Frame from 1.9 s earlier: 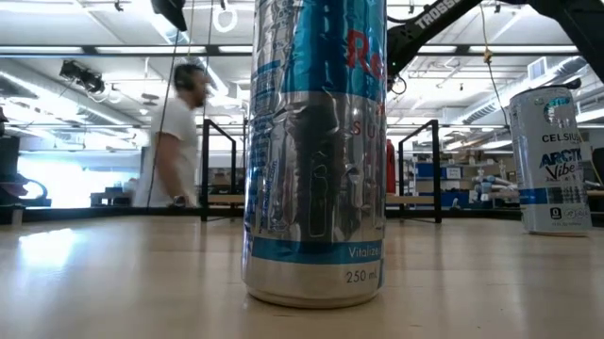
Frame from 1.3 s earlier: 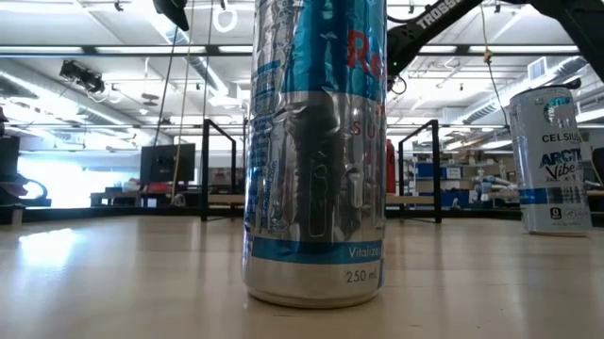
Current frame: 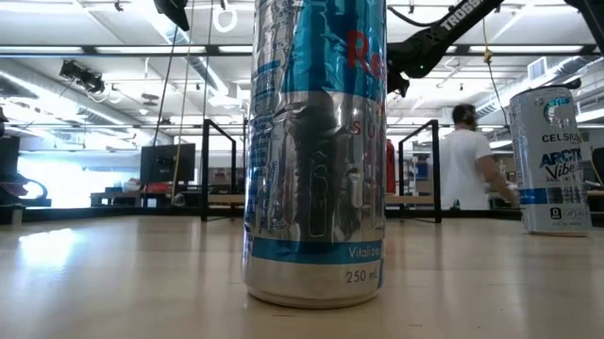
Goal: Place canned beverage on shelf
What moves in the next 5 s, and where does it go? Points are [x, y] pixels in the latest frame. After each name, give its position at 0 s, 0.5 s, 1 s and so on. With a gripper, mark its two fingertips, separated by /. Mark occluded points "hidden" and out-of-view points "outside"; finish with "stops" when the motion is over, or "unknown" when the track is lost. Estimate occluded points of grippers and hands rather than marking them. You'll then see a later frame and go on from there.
robot's right gripper: [301, 120]/[308, 125] [302, 123]/[308, 128] [302, 124]/[309, 129] [300, 124]/[308, 129] [297, 120]/[307, 126] [292, 94]/[300, 105] [331, 38]/[331, 60] [399, 15]/[387, 51] [472, 33]/[462, 57] [537, 60]/[517, 81] [551, 87]/[528, 107]

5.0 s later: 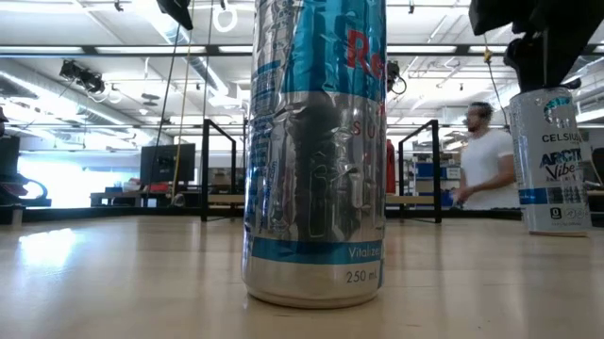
white Celsius can: [550, 161] [550, 161] [548, 161] [462, 135] [394, 115] hidden hidden hidden hidden hidden hidden
robot's left gripper: [191, 30]/[186, 9] [191, 30]/[187, 9] [194, 29]/[190, 9] [196, 33]/[192, 12] [203, 44]/[198, 25] [191, 54]/[187, 40] [181, 59]/[180, 48] stops
robot's right gripper: [551, 87]/[528, 107] [541, 108]/[519, 125] [543, 120]/[525, 130] [474, 83]/[462, 97] [383, 84]/[377, 91] [312, 95]/[309, 97] [285, 110]/[282, 112] [296, 110]/[294, 116] [300, 116]/[300, 122] [298, 118]/[298, 125] [297, 120]/[297, 127]

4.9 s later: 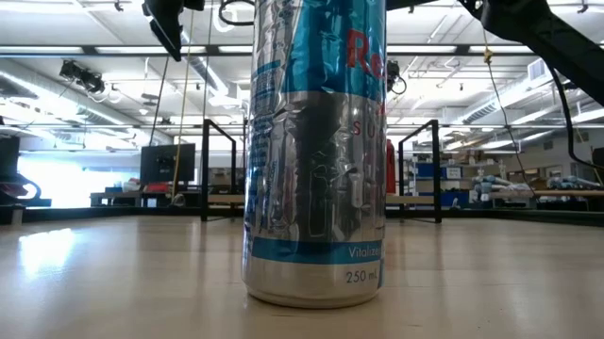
robot's right gripper: [298, 120]/[298, 127] [295, 119]/[295, 126] [294, 119]/[294, 127] [294, 123]/[294, 131] [291, 119]/[292, 128] [302, 84]/[301, 96] [324, 100]/[323, 109] [320, 120]/[320, 123] [304, 122]/[304, 124] [305, 132]/[306, 133] [298, 140]/[298, 141]

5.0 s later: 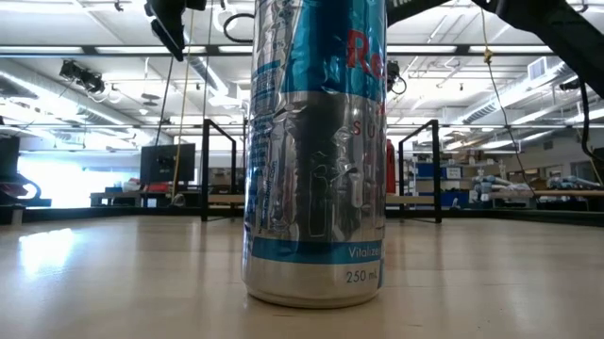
robot's left gripper: [182, 61]/[183, 51] [183, 61]/[186, 50] [195, 56]/[198, 39] [209, 42]/[206, 20] [241, 61]/[236, 42] [255, 81]/[252, 68] [265, 104]/[262, 96] [265, 112]/[264, 105] [260, 120]/[260, 113] [262, 125]/[264, 117] [259, 127]/[259, 121]
robot's right gripper: [298, 140]/[298, 141] [284, 131]/[284, 132] [278, 126]/[278, 128] [285, 98]/[286, 99] [330, 57]/[330, 58] [345, 26]/[346, 27] [349, 27]/[349, 29] [353, 26]/[353, 28] stops

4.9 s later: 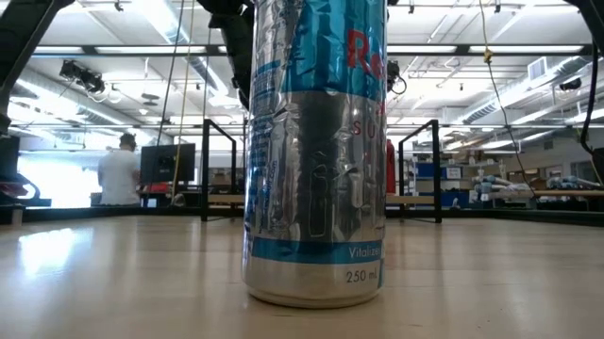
robot's left gripper: [261, 126]/[261, 119] [256, 121]/[258, 116] [260, 120]/[263, 111] [262, 109]/[266, 102] [255, 110]/[256, 102] [254, 107]/[254, 97] [259, 104]/[259, 92] [255, 107]/[257, 97] [252, 110]/[255, 101] [255, 117]/[256, 107] [256, 127]/[258, 118]
robot's right gripper: [354, 26]/[354, 28] [354, 26]/[354, 28] [354, 26]/[354, 28] [354, 26]/[354, 28] [354, 26]/[354, 28] [352, 27]/[352, 29] [342, 23]/[342, 25] outside outside outside outside

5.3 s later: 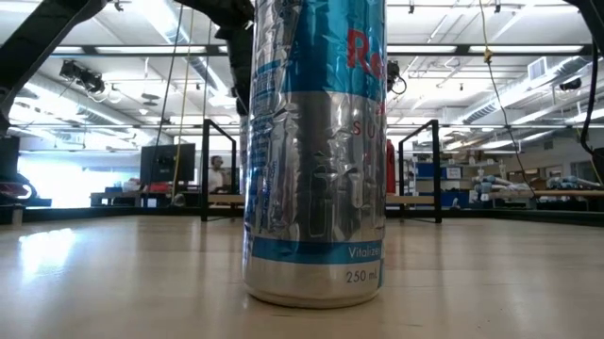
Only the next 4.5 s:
robot's left gripper: [256, 135]/[257, 126] [250, 136]/[251, 128] [252, 135]/[253, 129] [249, 137]/[252, 133] [252, 136]/[257, 132] [251, 136]/[257, 132] [252, 137]/[257, 132] stops

